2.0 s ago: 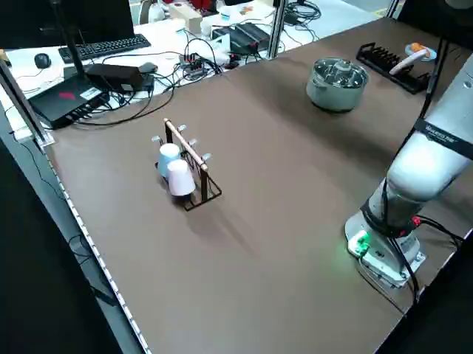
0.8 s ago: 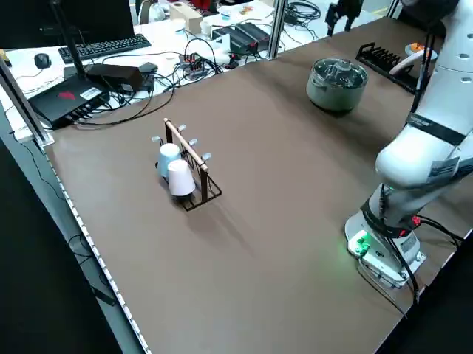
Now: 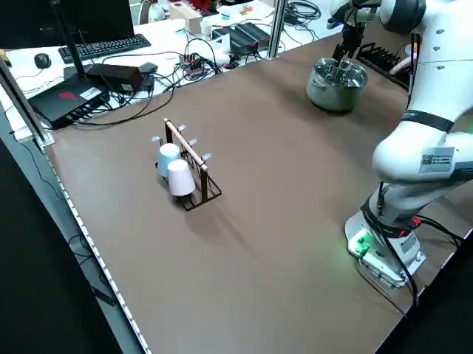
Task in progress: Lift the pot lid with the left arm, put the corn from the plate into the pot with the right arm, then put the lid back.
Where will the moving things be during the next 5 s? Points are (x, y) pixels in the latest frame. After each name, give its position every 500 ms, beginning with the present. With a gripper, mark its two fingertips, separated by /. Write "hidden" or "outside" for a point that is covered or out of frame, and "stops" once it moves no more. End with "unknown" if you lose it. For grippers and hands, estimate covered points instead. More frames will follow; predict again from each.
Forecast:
glass pot lid: (341, 72) (341, 72) (341, 72) (333, 67) (322, 59) (312, 52) (297, 71) (288, 86) stops
orange toy corn: hidden (420, 50) (420, 50) hidden hidden hidden hidden (361, 58) (348, 73) (338, 82) (335, 84)
left gripper: (336, 65)/(349, 60) (339, 65)/(348, 62) (340, 65)/(348, 63) (332, 60)/(339, 58) (320, 53)/(327, 51) (309, 46)/(315, 44) (293, 64)/(300, 64) (284, 78)/(291, 78) stops
right gripper: outside (415, 53)/(426, 44) (416, 53)/(425, 46) (414, 47)/(422, 41) (410, 39)/(418, 33) (407, 31)/(415, 26) (380, 45)/(387, 39) (356, 61)/(364, 56) (344, 76)/(351, 70) (335, 84)/(345, 81) (334, 74)/(348, 74)

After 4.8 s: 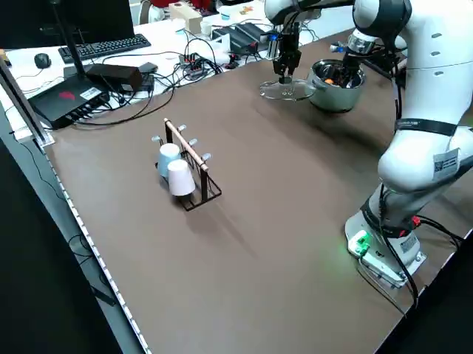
glass pot lid: (287, 88) (285, 88) (302, 71) (318, 64) (328, 67) (339, 69) (340, 70) (338, 70) stops
left gripper: (282, 81)/(290, 80) (281, 81)/(289, 80) (299, 63)/(307, 62) (315, 56)/(322, 56) (327, 59)/(334, 58) (338, 61)/(345, 61) (339, 61)/(346, 61) (337, 62)/(345, 62) (338, 63)/(346, 63) (338, 65)/(347, 65) outside
right gripper: (332, 84)/(347, 86) (338, 58)/(351, 58) (349, 30)/(362, 30) outside outside outside outside outside outside outside outside

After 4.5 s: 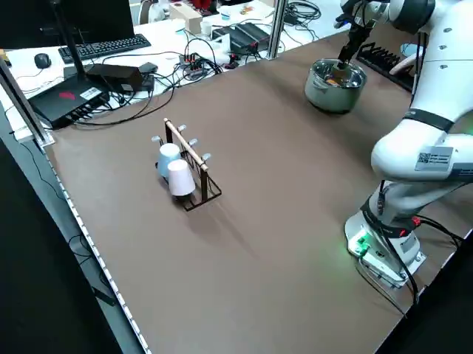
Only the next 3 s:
left gripper: (338, 65)/(347, 65) outside outside outside outside outside (273, 18)/(299, 15)

